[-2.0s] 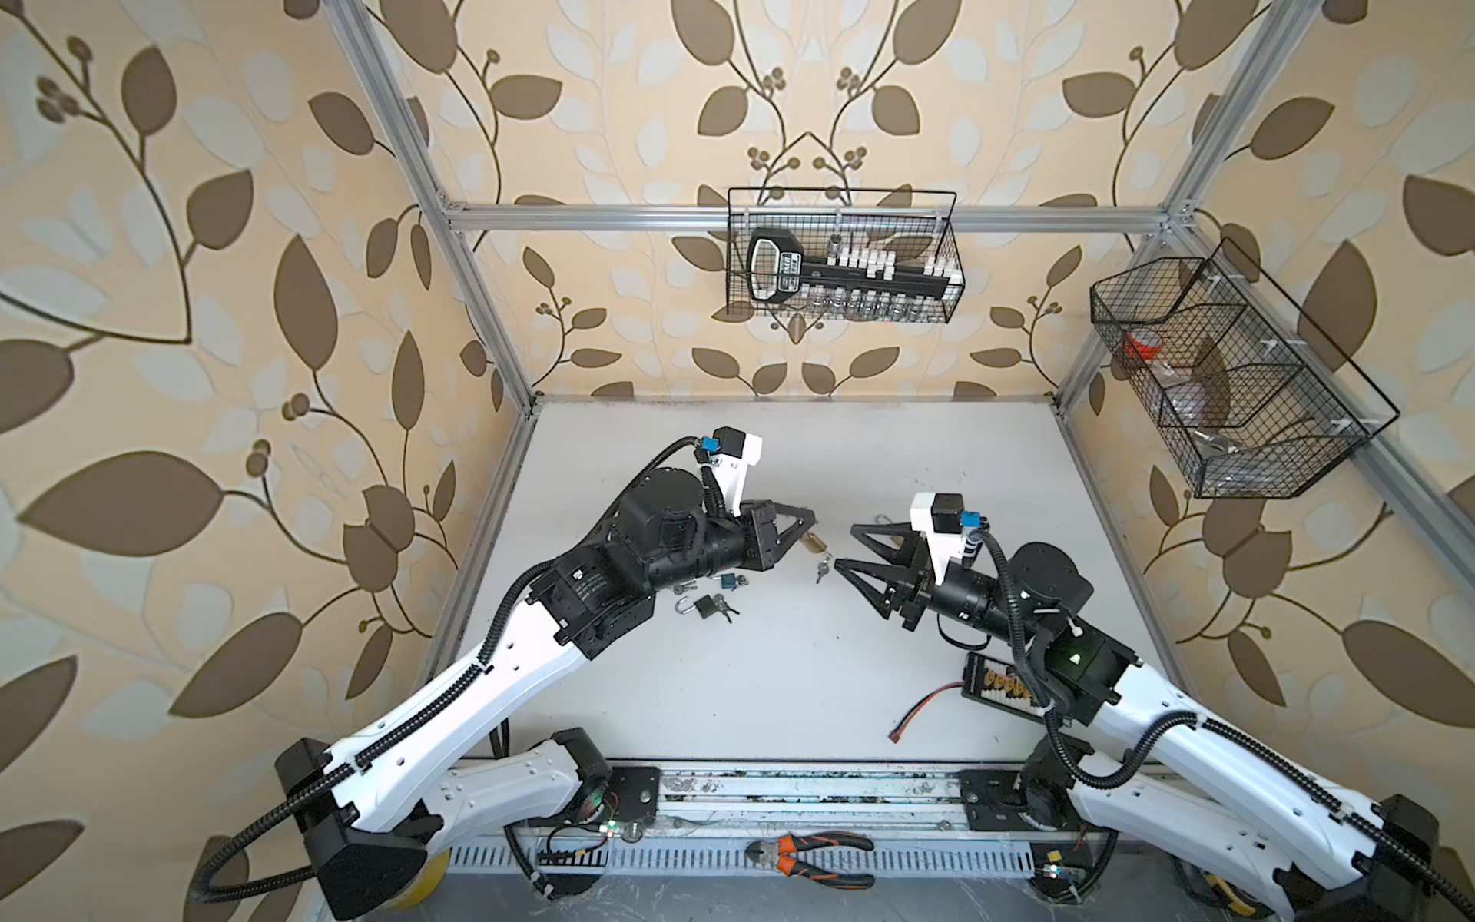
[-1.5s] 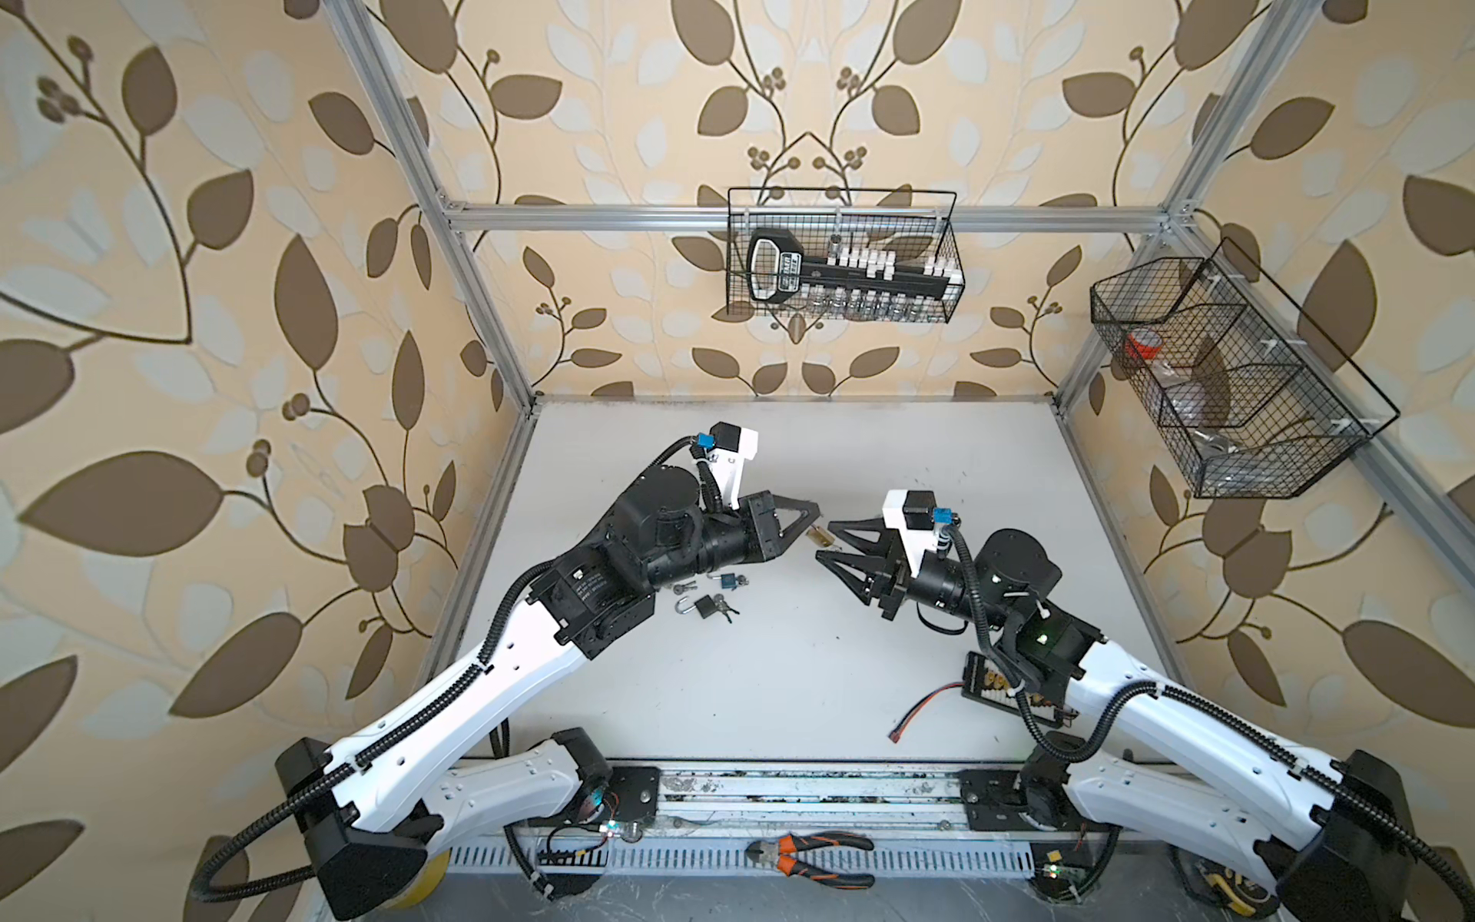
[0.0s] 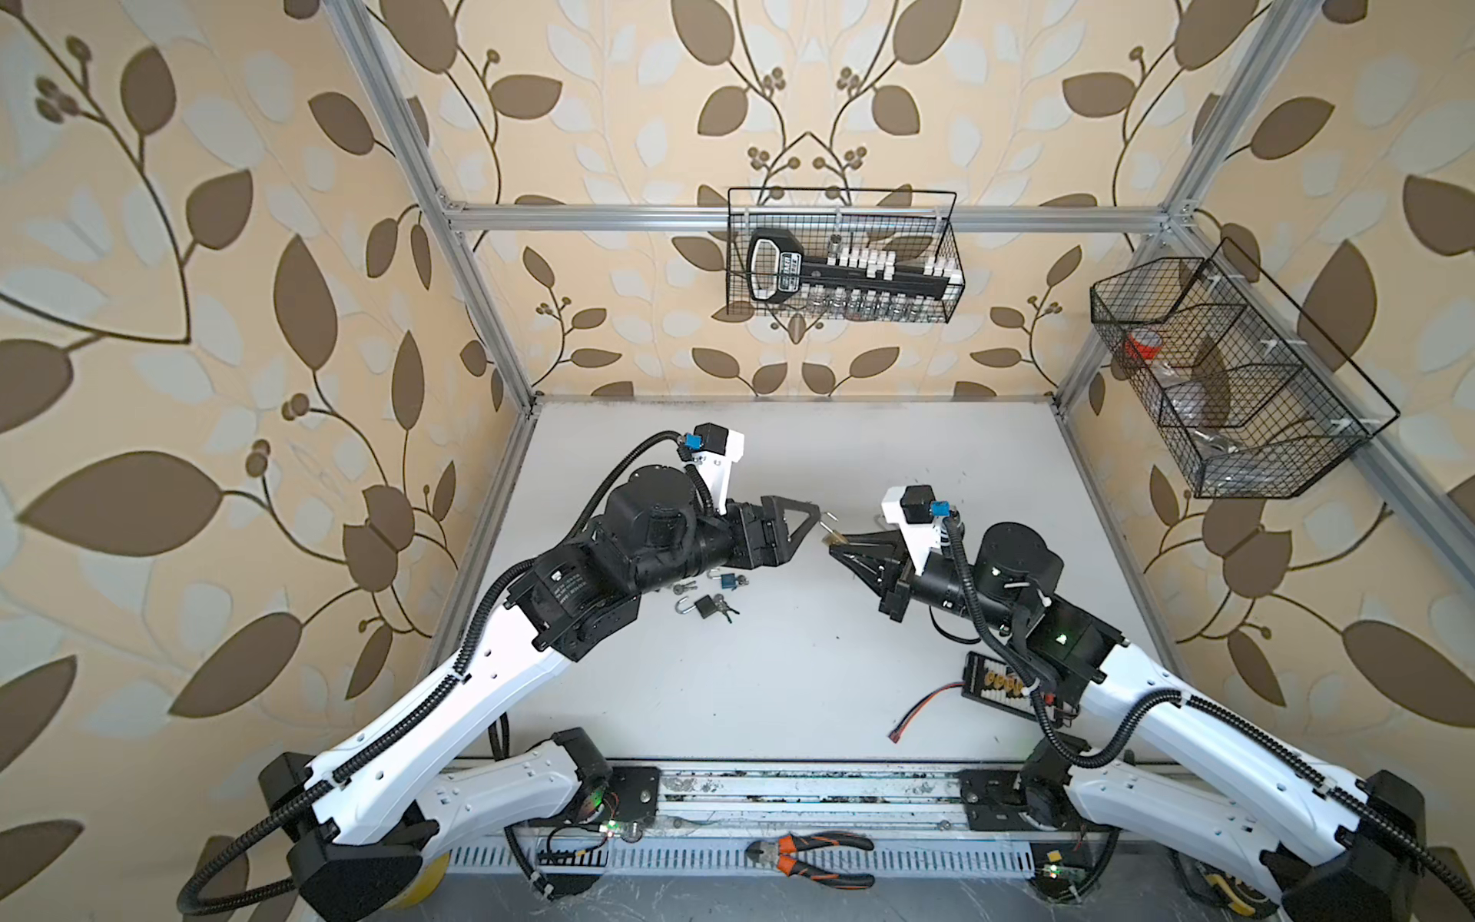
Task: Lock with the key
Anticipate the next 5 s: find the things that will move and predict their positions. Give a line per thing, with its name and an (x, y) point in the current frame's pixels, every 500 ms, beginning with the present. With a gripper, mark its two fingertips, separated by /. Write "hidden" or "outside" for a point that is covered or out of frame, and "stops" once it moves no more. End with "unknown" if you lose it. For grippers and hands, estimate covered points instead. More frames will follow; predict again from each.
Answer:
small brass padlock: (832, 532) (850, 530) (850, 546) stops
robot's left gripper: (767, 513)/(817, 513) (772, 509)/(827, 514) (790, 503)/(838, 513) (800, 515)/(847, 529) (798, 524)/(843, 536) (787, 504)/(833, 521) (802, 511)/(838, 527) (817, 515)/(843, 530) (836, 534)/(849, 546) stops
robot's right gripper: (832, 547)/(835, 542) (850, 545)/(853, 541) (852, 560)/(854, 555) stops

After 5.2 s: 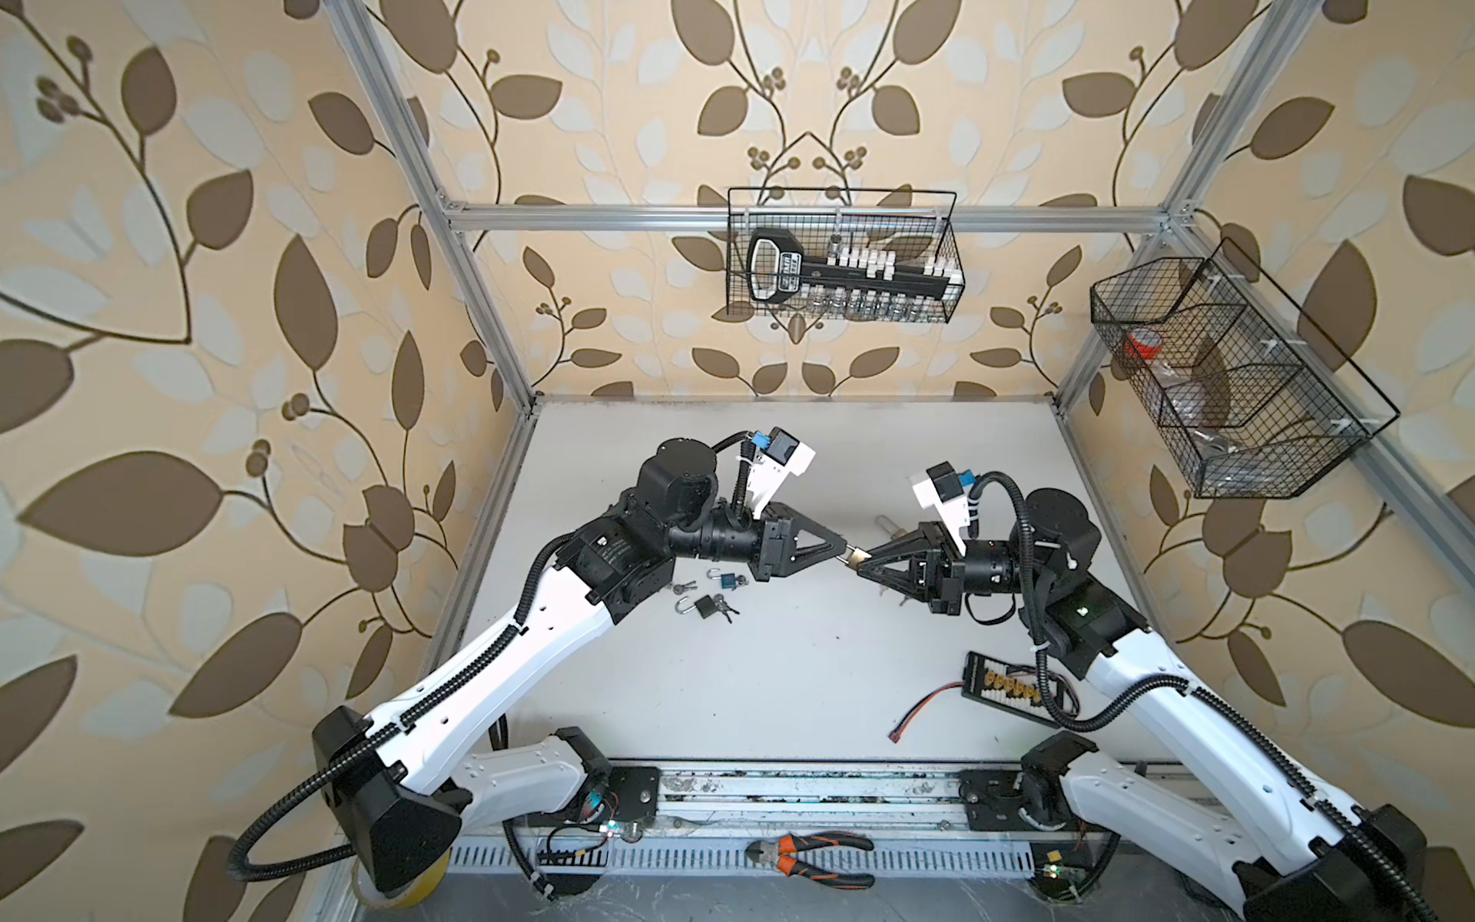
small silver keys: (880, 588) (883, 588) (884, 587) (885, 586) (885, 582) (870, 573) (856, 555) (853, 543) (857, 549) (861, 555) (866, 563)
robot's right gripper: (858, 566)/(858, 563) (860, 566)/(859, 562) (863, 572)/(861, 569) (863, 567)/(860, 564) (863, 560)/(861, 557) (882, 565)/(876, 529) (868, 576)/(885, 544) (853, 566)/(865, 538) (849, 564)/(854, 548) (854, 558)/(855, 556) (862, 573)/(863, 571)

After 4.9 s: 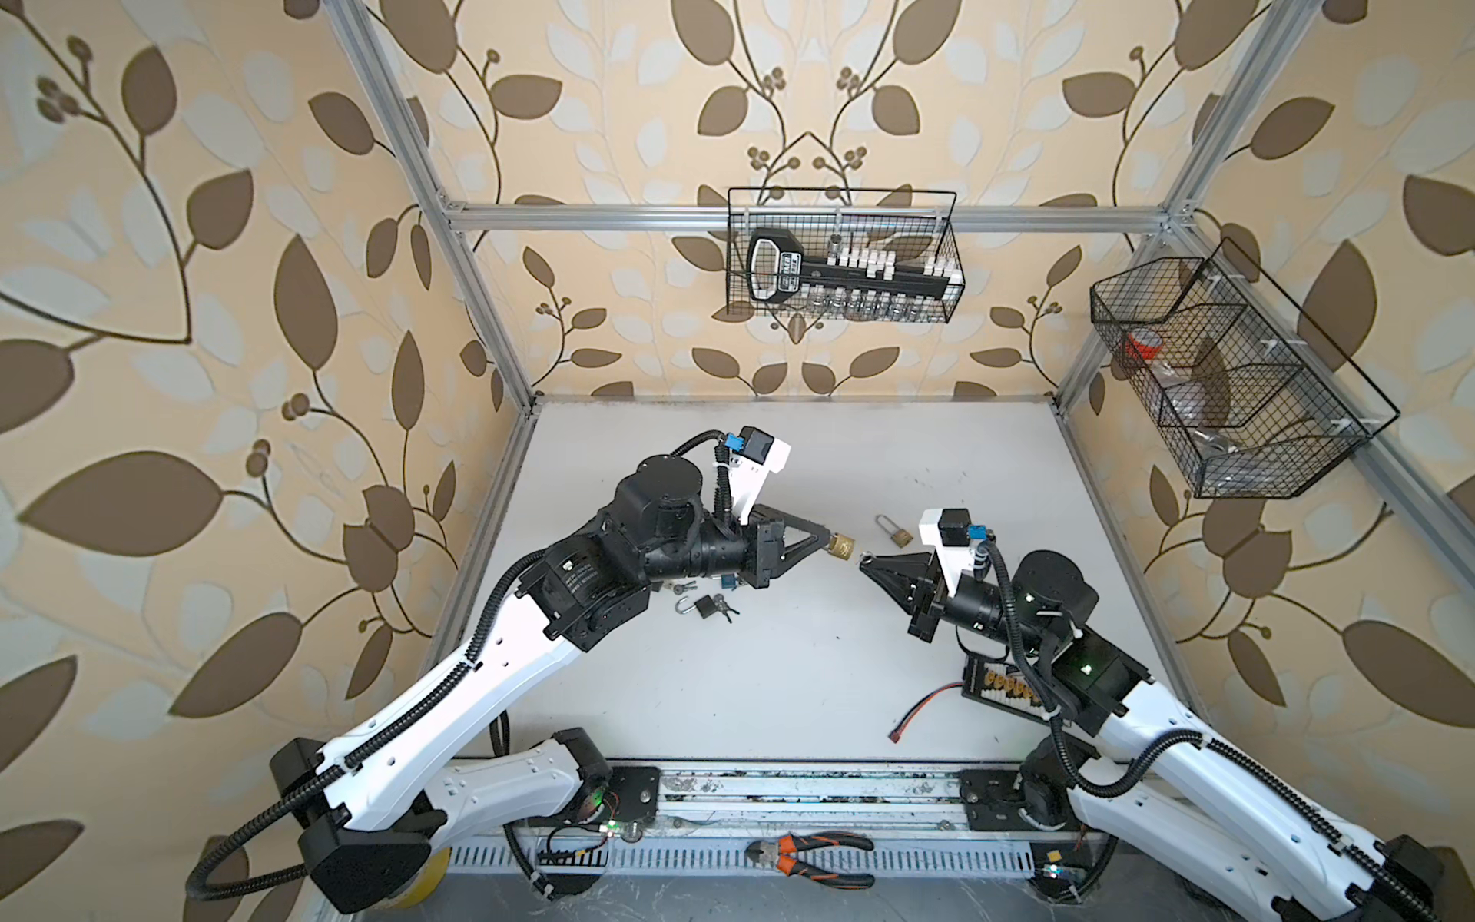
small brass padlock: (837, 544) (797, 530) (765, 553) (761, 569) (749, 579) (749, 579) (748, 576) (745, 570) (785, 573) (817, 585) (826, 587)
small silver keys: (864, 560) (873, 576) hidden hidden hidden hidden hidden (862, 592) (862, 592) (862, 592) hidden
robot's left gripper: (825, 535)/(827, 536) (789, 524)/(792, 525) (758, 546)/(761, 546) (753, 562)/(755, 561) (743, 572)/(746, 571) (742, 571)/(745, 571) (741, 572)/(744, 572) (735, 569)/(738, 569) (774, 559)/(777, 559) (813, 578)/(815, 579) (821, 578)/(823, 579)
robot's right gripper: (861, 565)/(862, 563) (877, 577)/(879, 576) (888, 588)/(890, 588) (882, 596)/(884, 596) (862, 607)/(863, 607) (864, 599)/(866, 599) (871, 597)/(873, 597) (866, 572)/(894, 571) (872, 544)/(918, 528) (837, 607)/(865, 557) (828, 612)/(852, 567)

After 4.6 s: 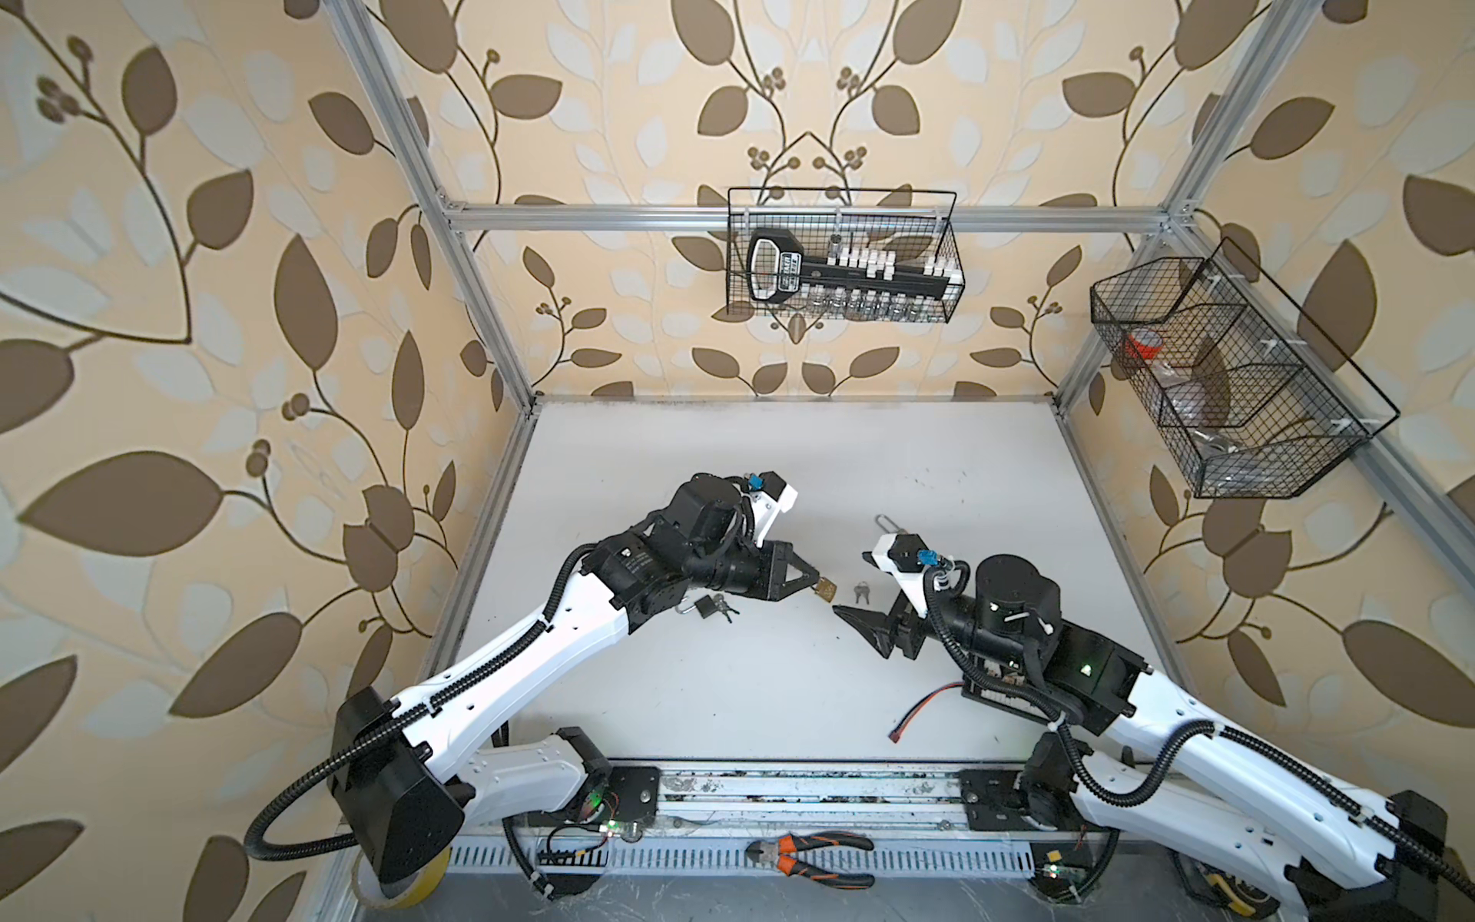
small brass padlock: (823, 588) (827, 587) (832, 586) (834, 585) (835, 585) (853, 566) hidden hidden hidden hidden hidden
robot's left gripper: (816, 578)/(818, 578) (822, 579)/(824, 580) (825, 579)/(827, 580) (828, 576)/(830, 576) (829, 575)/(831, 576) (796, 564)/(841, 573) (744, 552)/(802, 561) (730, 556)/(790, 563) (715, 566)/(776, 571) (693, 571)/(757, 574) (672, 576)/(737, 574)
robot's right gripper: (835, 608)/(862, 559) (827, 611)/(853, 565) (826, 602)/(844, 570) (825, 598)/(839, 574) (826, 596)/(835, 580) (838, 584)/(849, 570) (872, 552)/(884, 545) (872, 552)/(884, 547) (864, 548)/(876, 543) (855, 546)/(866, 541) (852, 546)/(867, 539)

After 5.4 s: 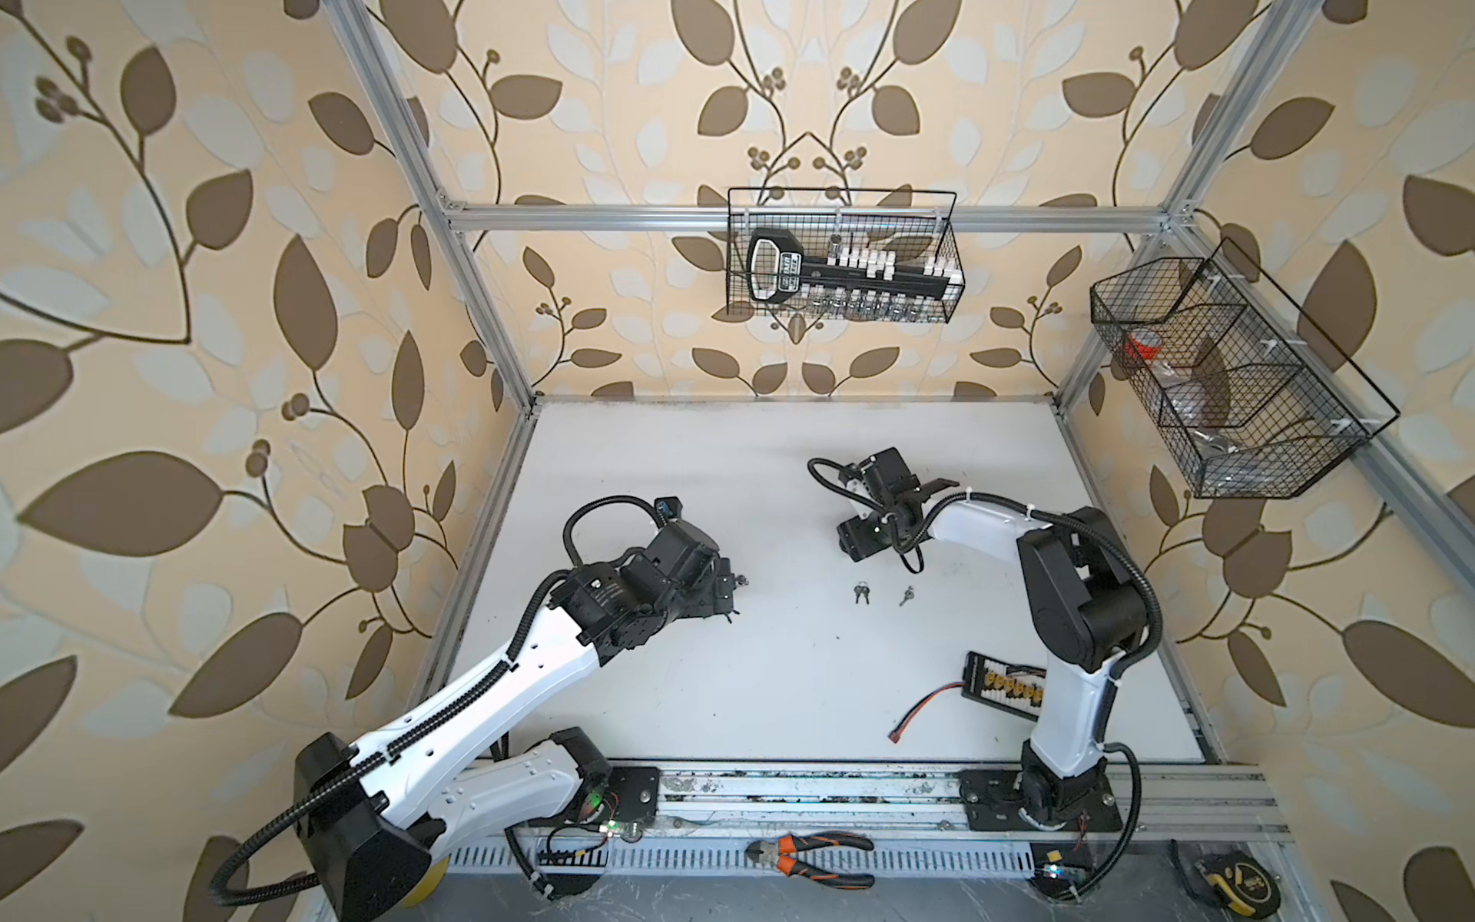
black padlock: hidden hidden (701, 606) (701, 606) (701, 606) (701, 606) (701, 606) (701, 606) (713, 603) (767, 579) (828, 551)
robot's left gripper: (659, 583)/(725, 579) (665, 583)/(729, 580) (648, 591)/(710, 577) (617, 616)/(666, 580) (607, 617)/(640, 570) (594, 599)/(628, 551) (594, 600)/(628, 552) (594, 600)/(629, 553) (595, 595)/(630, 549) (613, 583)/(651, 542) (685, 554)/(733, 534)
robot's right gripper: (843, 545)/(876, 530) (874, 513)/(932, 502) (849, 549)/(899, 535) (748, 603)/(780, 564) (709, 642)/(712, 590) (707, 618)/(700, 577) (711, 623)/(703, 587) (707, 620)/(701, 596) (715, 621)/(712, 605) (750, 595)/(756, 577) (824, 567)/(836, 554)

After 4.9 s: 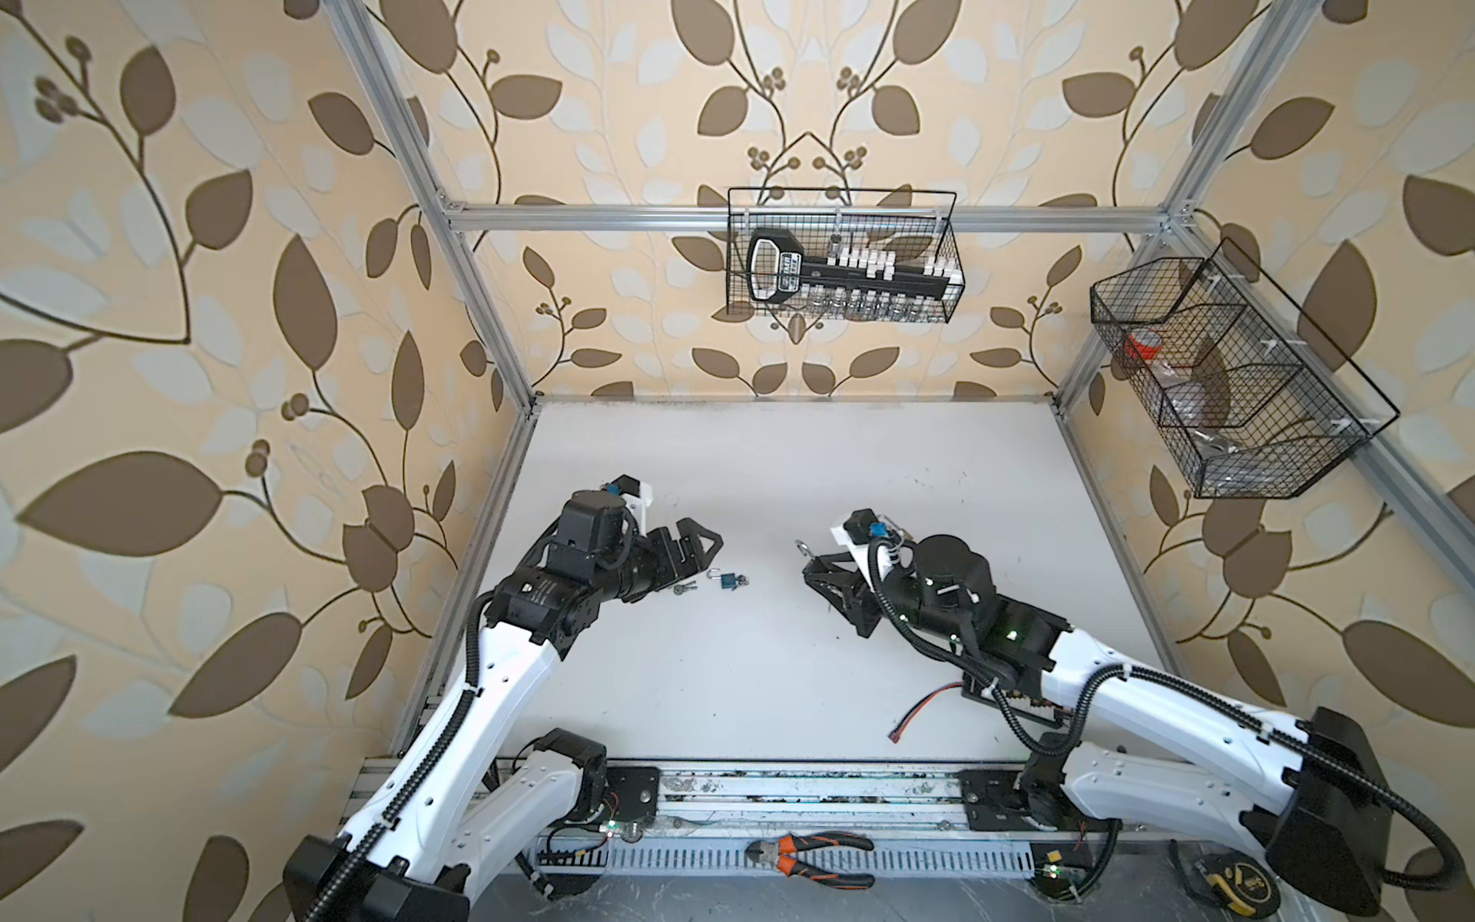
black padlock: (811, 560) (853, 548) (842, 559) (831, 566) (830, 565) (830, 563) (825, 545) (818, 539) (819, 529) stops
bunch of keys on a ring: hidden (867, 592) (860, 599) (852, 599) (848, 593) (844, 590) (837, 575) (834, 562) (834, 561) (845, 552) (846, 551)
robot's left gripper: (672, 564)/(719, 541) (717, 529)/(762, 524) (769, 517)/(799, 532) (802, 540)/(820, 554) (815, 552)/(823, 559) (815, 551)/(817, 552) (812, 538)/(814, 539) (797, 533)/(799, 534) (804, 521)/(806, 521) stops
robot's right gripper: (808, 576)/(819, 562) (869, 542)/(879, 533) (851, 579)/(852, 567) (838, 579)/(837, 566) (832, 576)/(831, 563) (833, 575)/(832, 562) (842, 560)/(848, 533) (858, 530)/(878, 509) (867, 542)/(872, 518) (845, 546)/(849, 511) (824, 543)/(834, 514)

